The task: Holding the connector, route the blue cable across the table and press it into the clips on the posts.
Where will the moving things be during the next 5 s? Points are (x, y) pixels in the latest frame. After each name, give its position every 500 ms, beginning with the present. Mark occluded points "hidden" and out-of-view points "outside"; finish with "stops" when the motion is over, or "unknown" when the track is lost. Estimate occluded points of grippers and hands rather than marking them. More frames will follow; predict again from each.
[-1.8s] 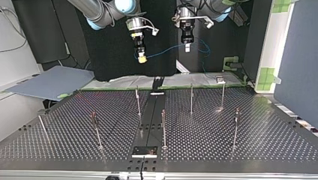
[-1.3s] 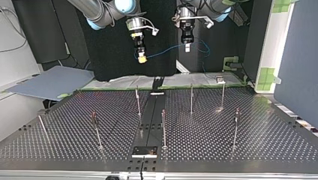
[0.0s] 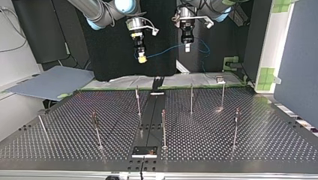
blue cable with connector: (191, 48) (191, 48) (191, 48) (191, 48) (191, 48) (191, 48) (192, 46) (194, 45) (196, 44) (201, 49) (207, 55)
robot's left gripper: (188, 51) (188, 51) (188, 51) (188, 51) (187, 51) (187, 51) (192, 50) (193, 49) (197, 49) (206, 57) (213, 62)
robot's right gripper: (143, 59) (143, 59) (143, 59) (143, 59) (143, 59) (143, 59) (140, 58) (139, 55) (143, 56) (147, 66) (156, 73)

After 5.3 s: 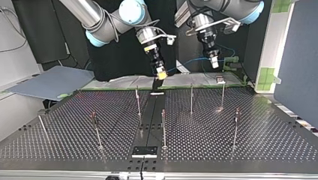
blue cable with connector: (211, 59) (218, 68) (222, 77) (224, 86) (226, 95) (227, 101) (229, 106) (230, 110) stops
robot's left gripper: (216, 67) (224, 75) (242, 86) (246, 96) (251, 104) (254, 113) (253, 120) (256, 127) (257, 123) (256, 109) (247, 98)
robot's right gripper: (164, 75) (172, 79) (176, 87) (178, 96) (181, 105) (183, 112) (181, 114) (178, 120) (178, 120) (181, 115) (181, 113)

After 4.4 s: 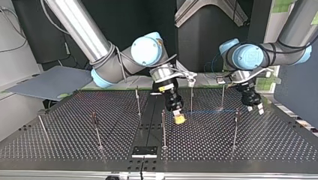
blue cable with connector: (231, 110) (231, 110) (231, 110) (231, 110) (230, 110) (230, 110) (229, 110) (227, 106) (225, 102) (222, 99) (220, 97)
robot's left gripper: (257, 112) (250, 101) (243, 97) (234, 100) (225, 107) (223, 115) (220, 117) (219, 116) (217, 105) (214, 93) (208, 89)
robot's right gripper: (180, 117) (181, 114) (180, 112) (179, 113) (179, 113) (178, 114) (176, 115) (176, 115) (173, 109) (168, 97) (167, 91)

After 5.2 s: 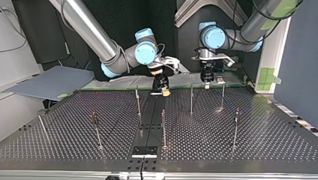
blue cable with connector: (220, 97) (219, 98) (219, 99) (219, 100) (219, 101) (219, 102) (219, 101) (219, 100) (218, 102) (216, 105) (216, 105)
robot's left gripper: (207, 88) (206, 89) (205, 89) (204, 92) (207, 102) (207, 104) (207, 98) (206, 89) (205, 88) (196, 84) (183, 78)
robot's right gripper: (166, 90) (163, 90) (162, 92) (160, 94) (157, 97) (155, 99) (154, 99) (154, 99) (156, 98) (153, 97) (152, 97)

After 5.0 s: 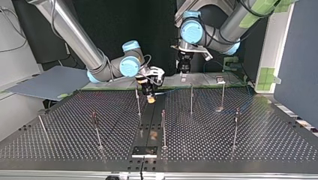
blue cable with connector: (216, 105) (216, 105) (215, 105) (215, 105) (214, 105) (213, 105) (210, 105) (208, 103) (207, 104) (206, 105) (203, 107)
robot's left gripper: (183, 78) (175, 86) (174, 93) (175, 92) (176, 93) (176, 98) (178, 102) (180, 107) (182, 113) (181, 119) (181, 130)
robot's right gripper: (152, 97) (152, 97) (151, 98) (151, 99) (151, 98) (148, 101) (145, 107) (141, 111) (140, 112) (137, 115) (131, 122)

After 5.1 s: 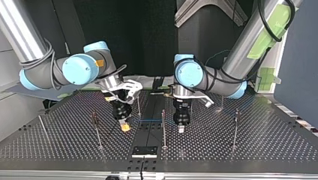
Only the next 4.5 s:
blue cable with connector: (203, 107) (201, 106) (200, 104) (199, 103) (197, 103) stops
robot's left gripper: (181, 132) (181, 128) (180, 122) (177, 110) (167, 104) (154, 105) (151, 114) (147, 124) (143, 128) (144, 125)
robot's right gripper: (129, 123) (123, 125) (120, 126) (117, 126) (115, 126) (113, 125) stops

